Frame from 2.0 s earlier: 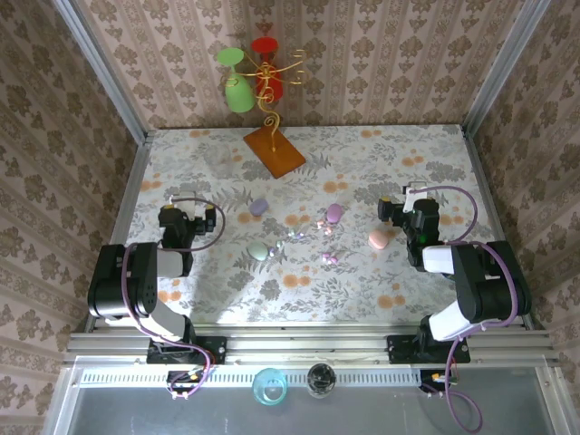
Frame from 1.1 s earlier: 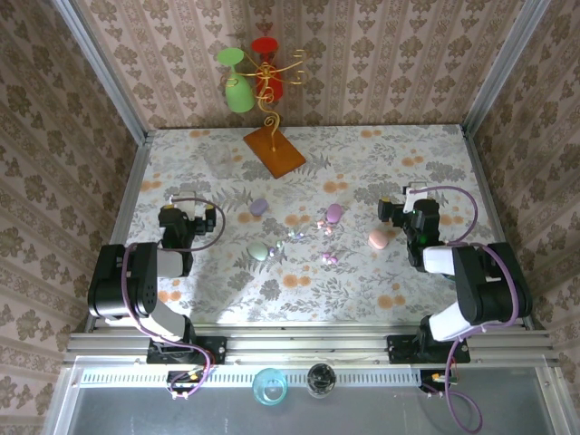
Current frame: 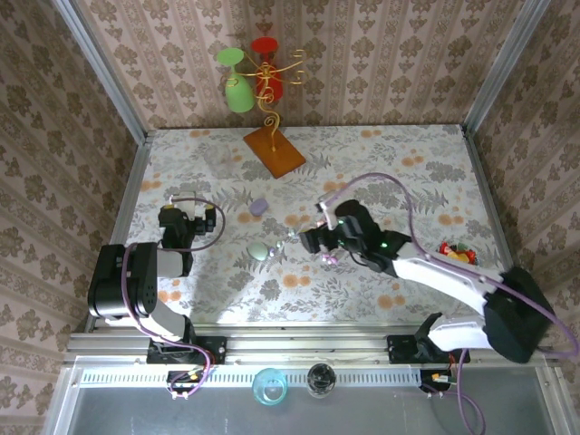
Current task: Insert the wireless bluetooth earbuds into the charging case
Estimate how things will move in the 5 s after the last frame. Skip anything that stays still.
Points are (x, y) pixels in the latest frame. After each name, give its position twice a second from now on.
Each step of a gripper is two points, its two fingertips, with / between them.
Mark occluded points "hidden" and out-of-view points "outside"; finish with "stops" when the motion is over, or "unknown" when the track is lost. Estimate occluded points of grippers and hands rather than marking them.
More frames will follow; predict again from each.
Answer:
mint green charging case: (258, 251) hidden hidden hidden (288, 221) (299, 218) (303, 235) (304, 247) stops
robot's left gripper: (177, 205)/(208, 206) (177, 205)/(208, 206) (177, 205)/(208, 206) (177, 205)/(208, 206) (178, 201)/(210, 203) (256, 202)/(280, 227) (295, 231)/(299, 260) (303, 243)/(303, 262) (303, 248)/(302, 263) (304, 245)/(303, 262) (304, 246)/(303, 256)
robot's right gripper: (305, 231)/(333, 215) (255, 258)/(274, 238) (256, 258)/(269, 244) (259, 255)/(267, 245) (280, 237)/(288, 228) (302, 225)/(308, 214) (307, 247)/(310, 236) (308, 256)/(309, 245) stops

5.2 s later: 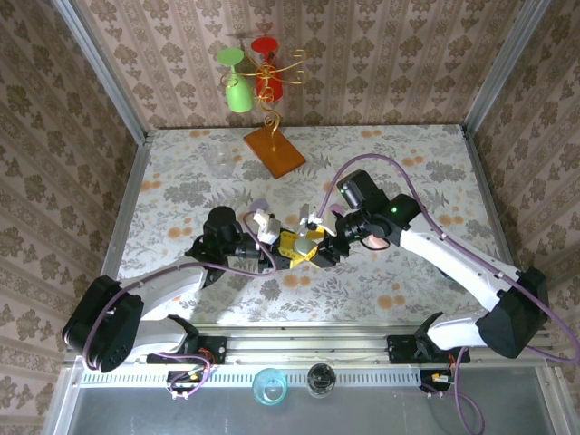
mint green charging case: (304, 246) (303, 243) (300, 241) (293, 231) (275, 212) (263, 202) (263, 202) (263, 203) (263, 203) (263, 204) (270, 207)
mint green earbud: hidden hidden hidden hidden hidden (292, 234) (291, 234) (290, 234) (290, 235) (292, 234) (303, 229)
robot's left gripper: (304, 246)/(303, 256) (302, 244)/(301, 254) (300, 243)/(300, 253) (289, 231)/(290, 240) (265, 206)/(269, 215) (262, 204)/(266, 213) (261, 205)/(266, 214) (261, 205)/(266, 214) (261, 207)/(266, 215) (260, 206)/(265, 214) (268, 211)/(274, 219)
robot's right gripper: (307, 258)/(308, 238) (309, 251)/(313, 228) (308, 237)/(315, 215) (314, 224)/(327, 202) (313, 214)/(330, 212) (291, 220)/(301, 221) (288, 227)/(296, 228) (287, 230)/(294, 231) (288, 232)/(293, 232) (288, 231)/(292, 232) (310, 220)/(314, 220)

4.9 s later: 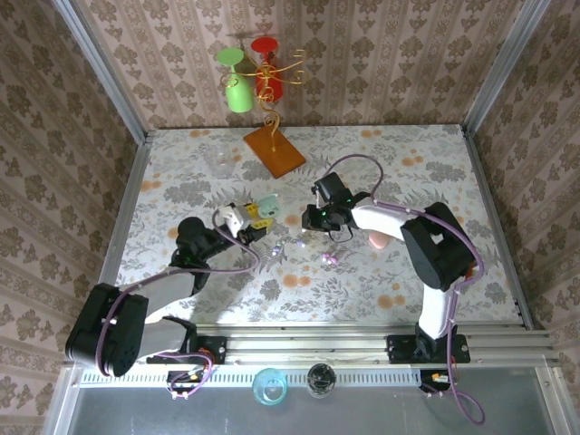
mint green charging case: (267, 207) (281, 209) (294, 212) (302, 214) (303, 215) (304, 216) (304, 216) (306, 215) (299, 208) (282, 187) (272, 183)
mint green earbud: (303, 229) (305, 226) (308, 222) (309, 220) hidden hidden hidden hidden hidden (282, 190) (276, 190)
robot's left gripper: (265, 209)/(271, 217) (278, 212)/(284, 219) (294, 212)/(299, 220) (302, 215)/(307, 223) (302, 217)/(307, 226) (303, 216)/(308, 225) (304, 216)/(309, 225) (305, 217)/(309, 226) (302, 212)/(305, 220) (283, 194)/(287, 201) (253, 181)/(259, 188)
robot's right gripper: (305, 223)/(309, 224) (329, 220)/(334, 221) (327, 217)/(331, 217) (306, 215)/(310, 215) (304, 215)/(307, 215) (304, 214)/(307, 214) (301, 213)/(310, 213) (306, 202)/(318, 201) (307, 206)/(325, 203) (312, 216)/(331, 215) (282, 227)/(299, 226)

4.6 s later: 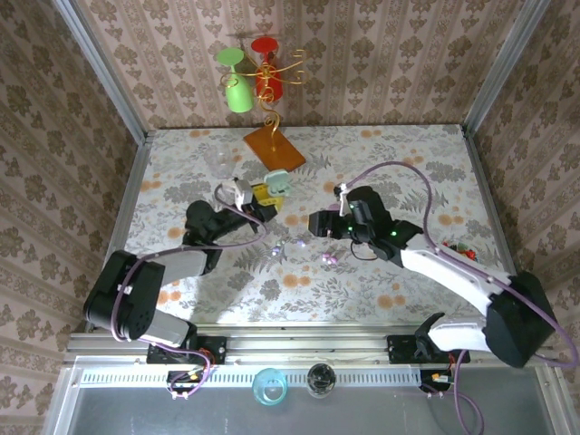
mint green charging case: (278, 183) (270, 183) (262, 184) (256, 184) (256, 184) (256, 184) (258, 185) (260, 186) (264, 193) (269, 199) (276, 209)
mint green earbud: (282, 190) (274, 190) (266, 190) (260, 190) (260, 190) (261, 191) (262, 191) (264, 193) (269, 199) (273, 206) (280, 215)
mint green earbud: (280, 245) hidden hidden hidden hidden (281, 248) (280, 251) (280, 253) hidden hidden (291, 217)
lavender earbud: (301, 243) (301, 244) (301, 246) (301, 248) (303, 252) stops
robot's left gripper: (277, 189)/(282, 197) (253, 182)/(258, 189) (254, 188)/(259, 196) (256, 191)/(262, 198) (256, 191)/(262, 198) (257, 191)/(263, 199) (260, 193)/(265, 200) (260, 192)/(265, 200) (260, 193)/(265, 200) (262, 200)/(267, 208) (274, 214)/(278, 223)
robot's right gripper: (310, 220)/(328, 219) (277, 227)/(294, 226) (263, 233)/(278, 231) (270, 248)/(284, 246) (276, 246)/(289, 244) (274, 243)/(282, 243) (277, 247)/(282, 247) (279, 250)/(285, 249) (285, 249)/(289, 248) (306, 222)/(310, 220) (306, 215)/(310, 210)

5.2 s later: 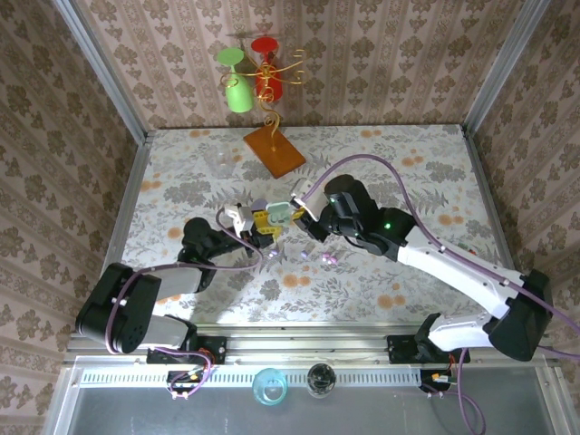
mint green charging case: (280, 214) (280, 217) (280, 218) (282, 223) (284, 229) (284, 225) (286, 211) (291, 204) (294, 201) (310, 203) (352, 209)
mint green earbud: (284, 219) (284, 223) (284, 224) (286, 228) (289, 232) hidden hidden hidden hidden hidden hidden
mint green earbud: (291, 217) (284, 221) (279, 223) (279, 228) (281, 232) hidden hidden hidden hidden hidden hidden
robot's left gripper: (277, 218)/(281, 226) (279, 221)/(282, 230) (279, 222)/(282, 231) (280, 224)/(282, 233) (284, 231)/(286, 241) (282, 225)/(285, 234) (283, 211)/(287, 221) (290, 203)/(294, 213) (293, 200)/(297, 209) (286, 189)/(300, 218) (266, 184)/(288, 209)
robot's right gripper: (295, 215)/(299, 210) (289, 220)/(292, 215) (286, 224)/(293, 214) (285, 214)/(294, 202) (281, 211)/(287, 205) (289, 217)/(298, 205) (306, 204)/(316, 205) (299, 200)/(302, 205) (298, 196)/(300, 203) (309, 196)/(310, 200) (360, 206)/(364, 210)

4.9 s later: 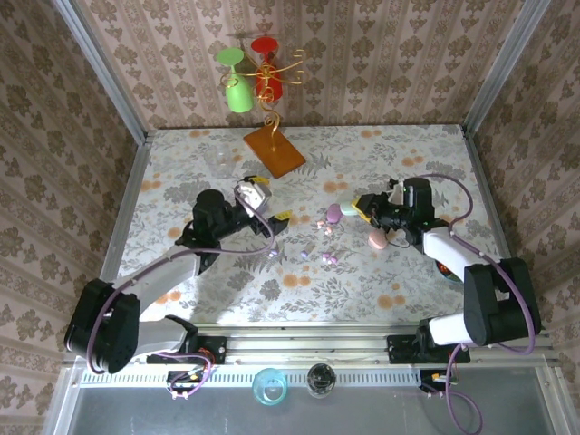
mint green charging case: (350, 208) (360, 212) (366, 214) (367, 215) (367, 215) (367, 215) hidden hidden hidden hidden hidden
lavender charging case: (258, 207) (258, 207) (258, 207) hidden hidden hidden hidden hidden hidden (298, 213) (289, 198)
robot's left gripper: (269, 183)/(290, 210) (253, 192)/(277, 211) (242, 201)/(266, 218) (246, 201)/(265, 214) (252, 208)/(261, 215) (259, 208)/(266, 215) (287, 225)/(291, 236) (299, 227)/(302, 238) (298, 230)/(301, 241) (284, 215)/(293, 241) (274, 190)/(287, 221)
robot's right gripper: (353, 204)/(357, 208) (365, 206)/(370, 210) (370, 201)/(385, 212) (376, 197)/(393, 207) (376, 196)/(393, 206) (355, 203)/(370, 210) (317, 222)/(328, 228) (307, 230)/(314, 234) (307, 232)/(310, 233) (306, 215)/(307, 217) (299, 197)/(298, 200)

